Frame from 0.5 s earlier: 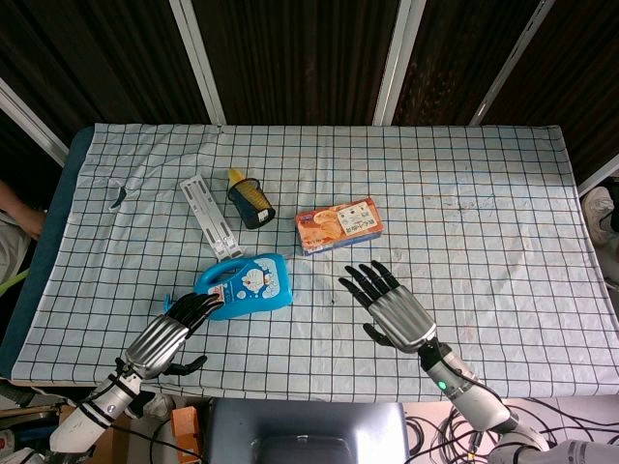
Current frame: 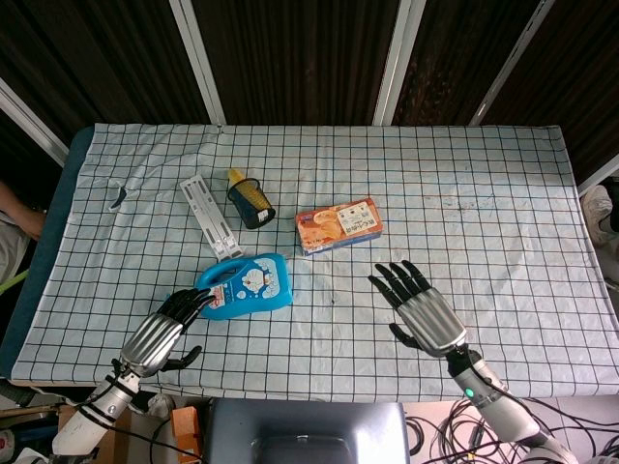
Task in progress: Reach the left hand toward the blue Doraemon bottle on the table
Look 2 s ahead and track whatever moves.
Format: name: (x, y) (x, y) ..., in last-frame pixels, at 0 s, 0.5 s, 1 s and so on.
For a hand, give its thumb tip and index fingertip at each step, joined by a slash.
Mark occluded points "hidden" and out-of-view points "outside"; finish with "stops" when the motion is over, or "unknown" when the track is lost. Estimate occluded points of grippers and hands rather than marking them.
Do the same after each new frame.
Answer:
left hand: (200, 348)/(215, 297) (197, 336)/(209, 290) (214, 340)/(226, 295) (205, 339)/(216, 294) (168, 339)/(176, 290)
right hand: (391, 325)/(368, 276) (476, 333)/(468, 280) (484, 338)/(476, 286) stops

